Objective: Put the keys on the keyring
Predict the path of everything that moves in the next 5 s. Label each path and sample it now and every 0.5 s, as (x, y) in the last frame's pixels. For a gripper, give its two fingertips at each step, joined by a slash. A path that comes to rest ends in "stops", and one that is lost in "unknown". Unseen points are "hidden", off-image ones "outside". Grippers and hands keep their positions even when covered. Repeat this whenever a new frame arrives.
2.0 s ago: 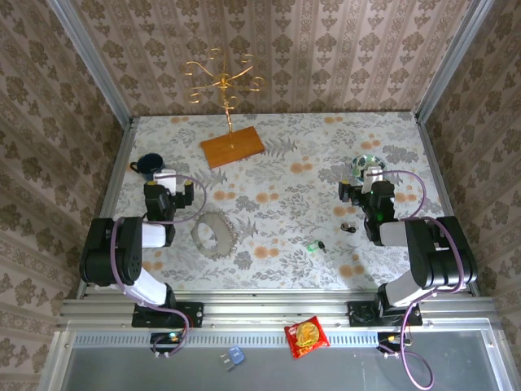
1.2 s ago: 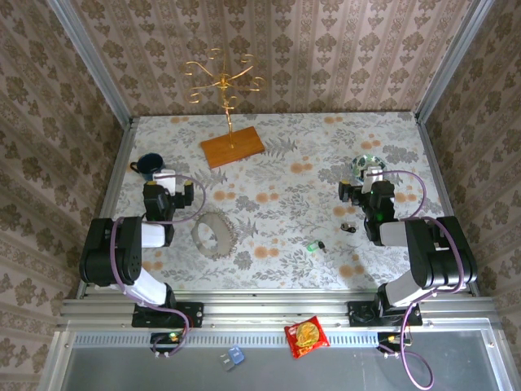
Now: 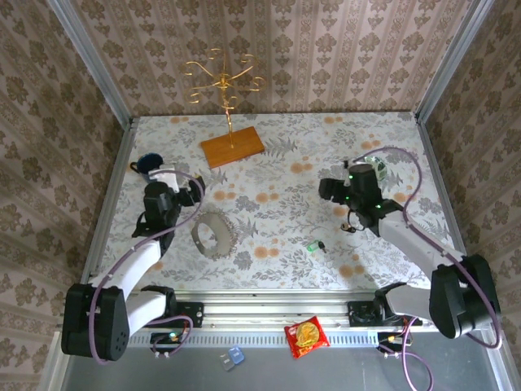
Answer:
metal keyring plate with small rings: (214, 235) (214, 235) (214, 235) (214, 235) (217, 235) (233, 237) (237, 236) stops
robot's left gripper: (172, 180)/(197, 177) (184, 215)/(206, 205) (170, 239)/(189, 224) (176, 246)/(193, 230) (186, 239)/(197, 228) (198, 236)/(208, 229) (199, 229)/(209, 222) (187, 229)/(197, 221) (184, 228)/(194, 220) stops
robot's right gripper: (325, 183)/(346, 186) (261, 219)/(275, 213) (230, 217)/(240, 211) (222, 222)/(231, 217) (226, 224)/(231, 221) (248, 229)/(253, 227) (248, 236)/(257, 230) (247, 263)/(253, 253) (254, 273)/(254, 261) (244, 266)/(245, 256) (245, 263)/(245, 257)

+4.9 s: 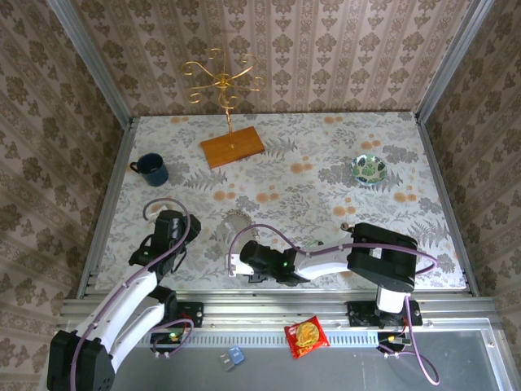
metal keyring plate with small rings: (239, 235) (238, 230) (243, 222) (247, 222) (261, 232) (259, 230) (258, 228) (261, 231) stops
robot's left gripper: (183, 229)/(193, 220) (183, 228)/(193, 220) (192, 202)/(205, 200) (229, 198)/(234, 206) (252, 212)/(253, 219) (254, 216)/(254, 224) (256, 220)/(256, 221) (257, 223)/(257, 223) stops
robot's right gripper: (245, 264)/(245, 256) (247, 256)/(247, 255) (254, 224)/(254, 224) (260, 219)/(260, 219) (261, 218)/(261, 217) (258, 220)/(258, 219) (255, 219)/(255, 219) (263, 226)/(263, 216) (265, 228)/(265, 219) (264, 227)/(264, 221) (262, 224)/(262, 222)

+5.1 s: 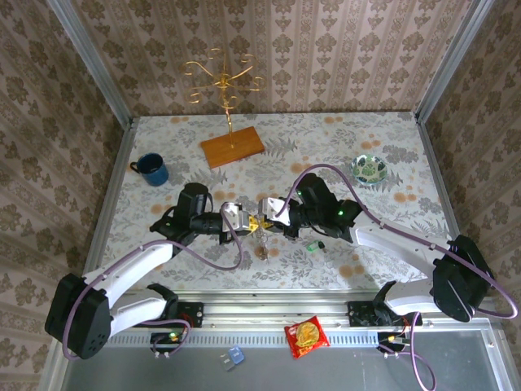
metal keyring plate with small rings: (262, 232) (260, 231) (258, 228) (245, 213) (243, 216) (230, 222) (236, 226) (237, 230) (236, 231) (235, 228) (254, 223)
robot's left gripper: (258, 225)/(258, 226) (259, 222)/(259, 224) (256, 216)/(256, 217) (238, 197)/(238, 197) (233, 205)/(233, 205) (232, 213)/(232, 213) (233, 218)/(234, 218) (234, 222)/(234, 222) (235, 224)/(235, 224) (214, 205)/(221, 191) (220, 190)/(227, 199)
robot's right gripper: (262, 224)/(262, 223) (261, 224)/(261, 223) (268, 219)/(270, 211) (239, 242)/(240, 236) (237, 225)/(240, 220) (235, 222)/(238, 216) (234, 223)/(238, 216) (233, 223)/(235, 220) (232, 224)/(234, 221) (237, 218)/(237, 218) (255, 213)/(255, 212)

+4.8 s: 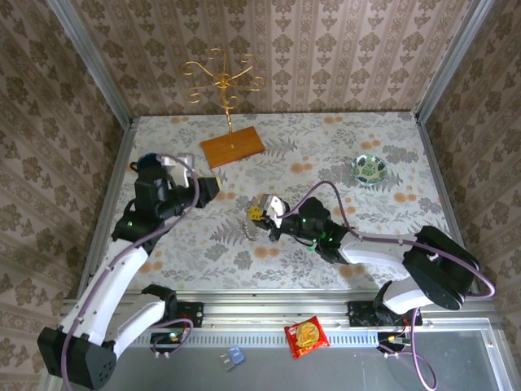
metal keyring plate with small rings: (252, 219) (256, 228) (257, 230) (258, 233) (260, 233) (260, 233) (259, 232) (258, 229) (257, 223) stops
robot's left gripper: (210, 179)/(219, 180) (243, 210)/(245, 220) (252, 219)/(252, 225) (255, 224)/(255, 224) (256, 225)/(256, 225) (257, 223)/(257, 223) (258, 223)/(258, 225) (259, 223)/(259, 223) (259, 212)/(259, 212) stops
robot's right gripper: (249, 213)/(249, 213) (257, 218)/(257, 217) (257, 224)/(257, 224) (256, 228)/(257, 218) (263, 227)/(263, 221) (262, 224)/(262, 223) (261, 225)/(261, 224) (263, 225)/(264, 218) (309, 215)/(318, 213) (318, 242)/(329, 242) (312, 242)/(321, 239)

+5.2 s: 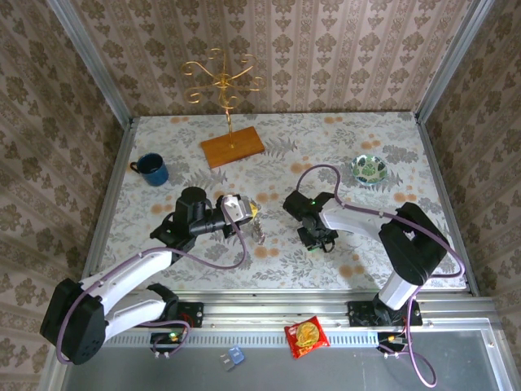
key with green tag: (317, 246) (317, 246) (315, 246) (306, 235) (285, 225) (272, 222) (264, 222) stops
robot's right gripper: (313, 244)/(322, 240) (314, 242)/(322, 239) (318, 239)/(319, 239) (306, 225)/(307, 225) (286, 217)/(286, 216) (269, 222)/(269, 221) (265, 219)/(265, 219) (265, 217)/(265, 217) (265, 218)/(265, 218) (271, 216)/(277, 208) (268, 227)/(271, 217)

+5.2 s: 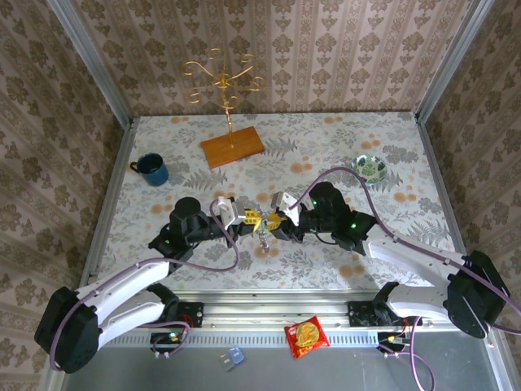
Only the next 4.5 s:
key with green tag: (265, 225) (264, 226) (264, 227) (264, 227) (266, 227) (267, 231) stops
robot's left gripper: (261, 218)/(262, 219) (262, 219)/(262, 219) (262, 220)/(263, 220) (264, 222)/(264, 222) (267, 222)/(267, 222) (264, 215)/(266, 224) (263, 224)/(264, 231) (264, 230)/(264, 230) stops

